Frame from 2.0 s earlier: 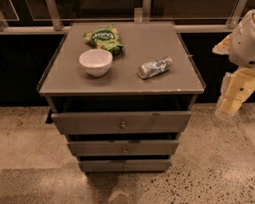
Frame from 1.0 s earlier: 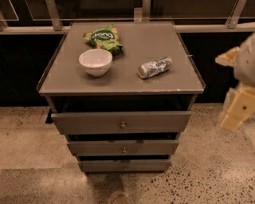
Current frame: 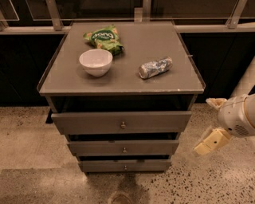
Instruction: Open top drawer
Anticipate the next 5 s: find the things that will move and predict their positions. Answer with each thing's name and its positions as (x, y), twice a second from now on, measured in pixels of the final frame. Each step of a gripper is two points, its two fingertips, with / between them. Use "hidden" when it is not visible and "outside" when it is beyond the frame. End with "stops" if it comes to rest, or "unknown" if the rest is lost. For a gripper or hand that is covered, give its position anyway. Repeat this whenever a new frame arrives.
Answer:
robot gripper with cream fingers: (206, 100)/(195, 153) (206, 105)/(193, 154) (203, 110)/(189, 153) (199, 113)/(188, 148) (193, 120)/(186, 141) (187, 126)/(185, 133) (176, 122)/(176, 125) (168, 116)/(168, 119) (168, 117)/(168, 120) (164, 113)/(164, 116) (161, 109)/(161, 112)

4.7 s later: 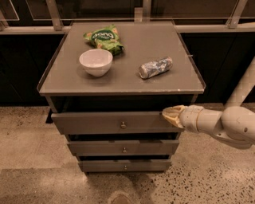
robot gripper with cream fingers: (162, 111)/(162, 114) (161, 108)/(161, 111) (160, 105)/(160, 108) (159, 103)/(159, 106) (160, 104)/(160, 107) (160, 105)/(160, 107) (160, 106)/(160, 109) (160, 107)/(160, 110) (161, 108)/(161, 111) stops

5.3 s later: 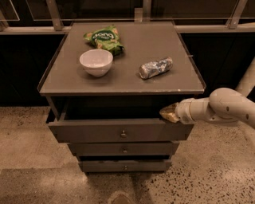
gray top drawer with brass knob: (122, 123) (121, 126) (121, 127) (121, 129) (121, 132) (121, 133) stops
robot gripper with cream fingers: (160, 111)/(160, 114) (159, 116)/(159, 118) (158, 117)/(158, 120) (158, 119)/(158, 122) (158, 124)/(158, 127) (159, 127)/(159, 130) (158, 129)/(158, 133) (160, 126)/(160, 129) (161, 125)/(161, 128) (161, 125)/(161, 129) (172, 116)/(156, 140)

